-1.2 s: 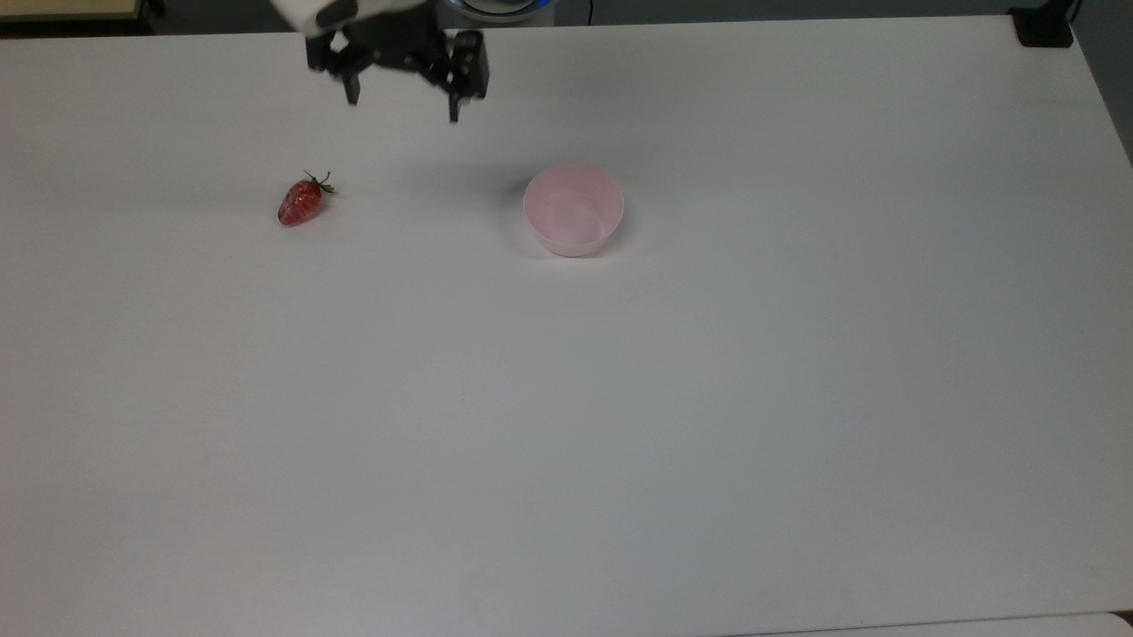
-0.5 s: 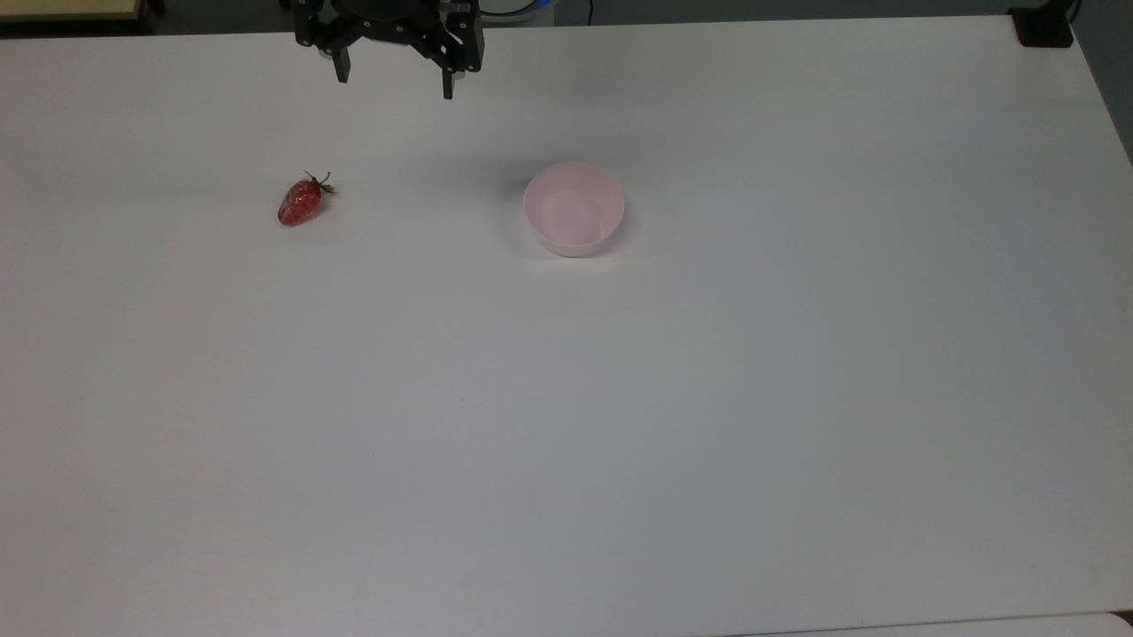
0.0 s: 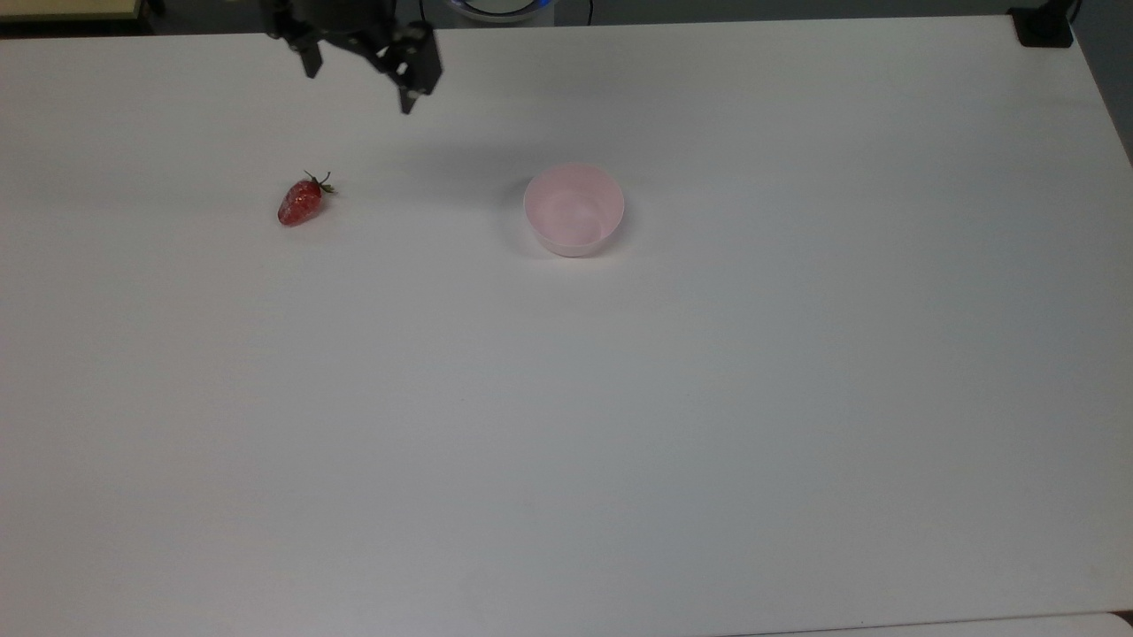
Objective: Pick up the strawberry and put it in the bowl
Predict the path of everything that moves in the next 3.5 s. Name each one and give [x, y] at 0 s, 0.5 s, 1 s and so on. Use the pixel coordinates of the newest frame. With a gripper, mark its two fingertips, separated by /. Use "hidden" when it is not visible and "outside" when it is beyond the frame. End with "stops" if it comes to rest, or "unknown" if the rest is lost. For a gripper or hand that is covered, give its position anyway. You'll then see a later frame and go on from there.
red strawberry: [303, 202] [303, 202] [303, 202] [302, 202] [298, 203] [293, 197] [461, 190] [550, 212]
gripper: [315, 74]/[400, 107] [261, 134]/[329, 173] [257, 178]/[311, 219] [277, 202]/[321, 238] [286, 215]/[307, 232] [276, 209]/[298, 227] [435, 198]/[465, 211] [539, 200]/[577, 213]

